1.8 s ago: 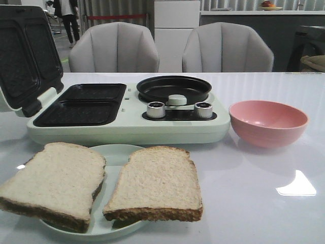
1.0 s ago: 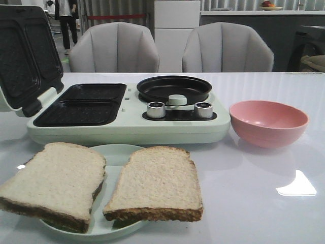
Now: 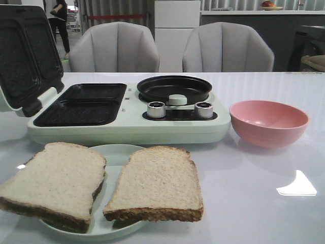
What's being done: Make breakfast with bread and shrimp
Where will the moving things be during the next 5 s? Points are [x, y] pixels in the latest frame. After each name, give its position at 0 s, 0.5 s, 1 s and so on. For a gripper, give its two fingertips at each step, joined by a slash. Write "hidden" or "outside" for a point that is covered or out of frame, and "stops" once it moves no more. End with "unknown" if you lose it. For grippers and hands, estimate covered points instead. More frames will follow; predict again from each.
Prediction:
pale bread slice: [55, 185] [55, 185] [55, 185] [55, 185] [55, 185] [55, 185] [55, 185] [55, 185] [59, 183] [65, 180] [68, 177]
robot's left gripper: outside outside outside outside outside outside outside outside [15, 189]/outside [22, 192]/[1, 230] [24, 192]/[15, 208]

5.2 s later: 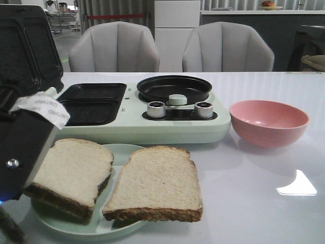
pale bread slice: [68, 176] [56, 154] [72, 50] [82, 52] [91, 55] [96, 66] [95, 77] [95, 81] [95, 83] [95, 85] [95, 85]
robot's left gripper: [20, 186]/[12, 201] [12, 148]/[5, 164] [28, 39]/[25, 55] [44, 46]/[42, 58] [70, 43]/[69, 52] [82, 61]/[82, 69] [84, 77]/[84, 84] [80, 81]/[80, 88] [79, 77]/[81, 95] [74, 67]/[79, 89] [79, 25]/[90, 51]

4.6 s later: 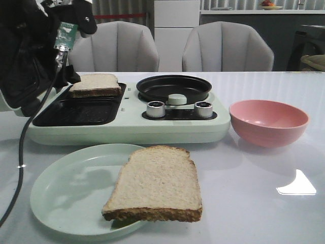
robot's left gripper: [71, 58]/[79, 81] [80, 13]/[91, 40] outside outside stops
robot's right gripper: outside outside outside outside outside outside [258, 111]/[290, 116] [198, 153]/[227, 162] [174, 169]/[200, 181] [175, 177]/[200, 188] [182, 181]/[193, 186]

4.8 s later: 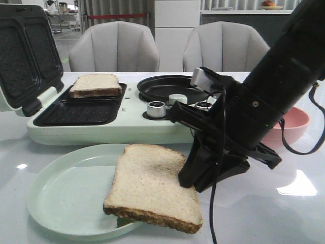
brown-crusted bread slice: [153, 187] [152, 168] [151, 149] [139, 132] [109, 117] [78, 102] [69, 108] [69, 112] stops
robot's right gripper: [182, 181]/[193, 186] [182, 179]/[192, 184] [179, 151]/[190, 156] [174, 91]/[184, 97] [133, 55]/[142, 62] [102, 74]/[108, 81] [93, 83]/[105, 94] [106, 72]/[120, 85] outside outside outside

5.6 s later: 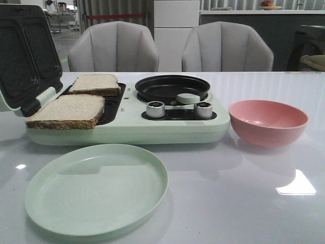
mint green sandwich maker lid: [26, 60] [26, 60] [26, 60] [26, 60] [26, 60] [26, 60] [27, 60] [55, 66] [78, 86] [80, 90] [80, 91]
robot's left gripper: outside outside outside outside outside outside outside [1, 34]/[15, 32] [32, 34]/[46, 33] [62, 34]/[75, 31] [104, 61]/[117, 60]

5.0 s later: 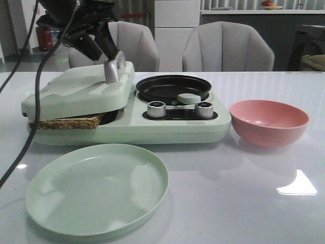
robot's left gripper: [103, 61]/[116, 60] [103, 53]/[116, 52] outside outside outside outside stops
robot's right gripper: outside outside outside outside outside outside outside outside [313, 82]/outside [295, 98]/[311, 97] [284, 115]/[299, 114]

